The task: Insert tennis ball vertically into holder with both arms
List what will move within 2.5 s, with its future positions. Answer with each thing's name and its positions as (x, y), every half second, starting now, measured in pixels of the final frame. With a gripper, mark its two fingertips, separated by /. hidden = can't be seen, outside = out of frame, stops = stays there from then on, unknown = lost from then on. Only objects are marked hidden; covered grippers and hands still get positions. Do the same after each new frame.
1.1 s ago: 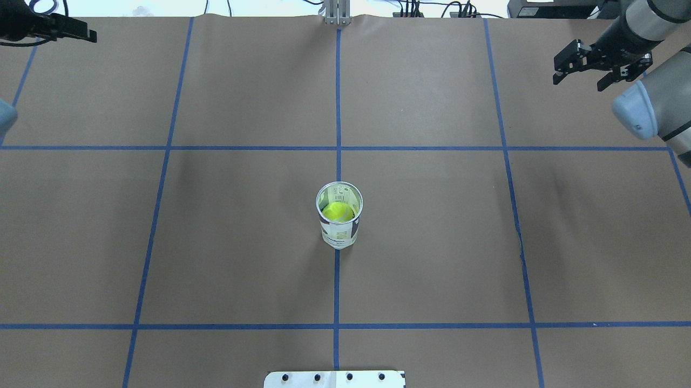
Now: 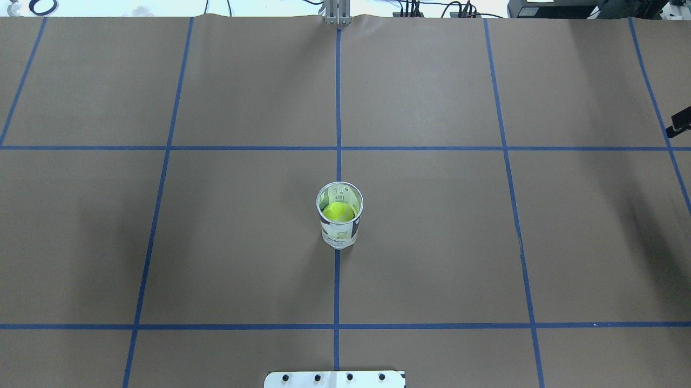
robot's right gripper: (669, 133)/outside (685, 140)/outside outside stops

